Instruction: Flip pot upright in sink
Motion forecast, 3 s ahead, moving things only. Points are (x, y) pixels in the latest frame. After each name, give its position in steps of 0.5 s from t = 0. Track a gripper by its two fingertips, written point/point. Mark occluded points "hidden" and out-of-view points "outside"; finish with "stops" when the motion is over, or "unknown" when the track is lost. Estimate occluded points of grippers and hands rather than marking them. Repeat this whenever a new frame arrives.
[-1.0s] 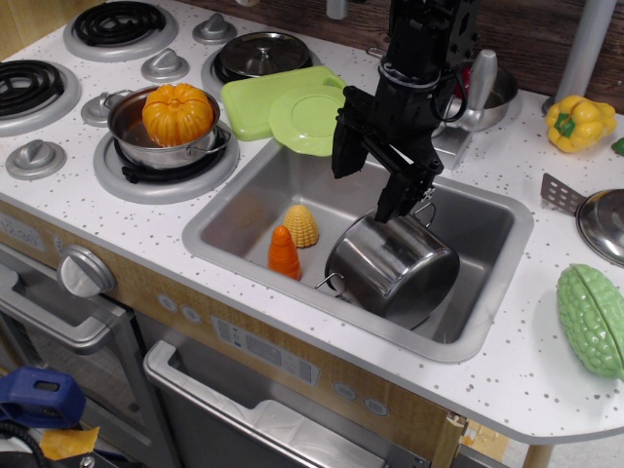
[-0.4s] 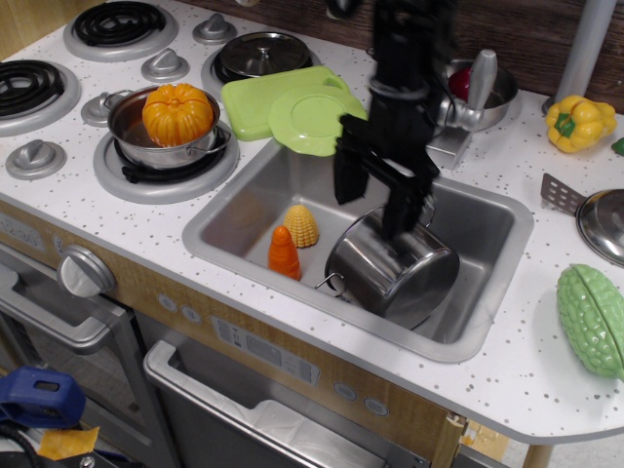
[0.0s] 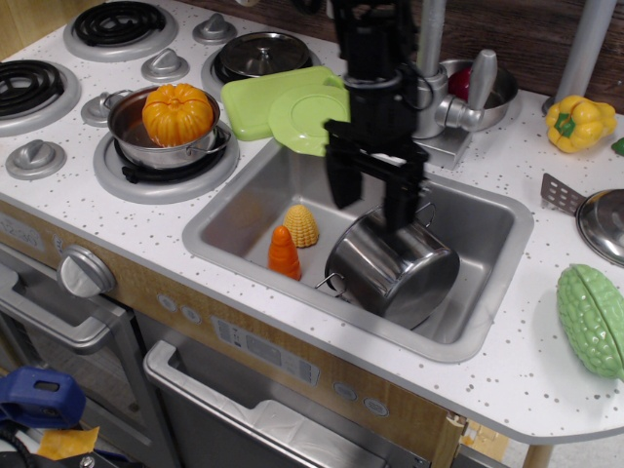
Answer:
tall steel pot: (392, 267) (404, 270) (405, 273) (393, 268) (371, 260) (374, 258) (393, 270)
black robot gripper: (344, 204)/(395, 228) (369, 232)/(417, 240) (375, 253)/(427, 256) (394, 255)/(424, 260) (402, 251)/(416, 268) (406, 256)/(424, 274) (417, 269)/(451, 286)

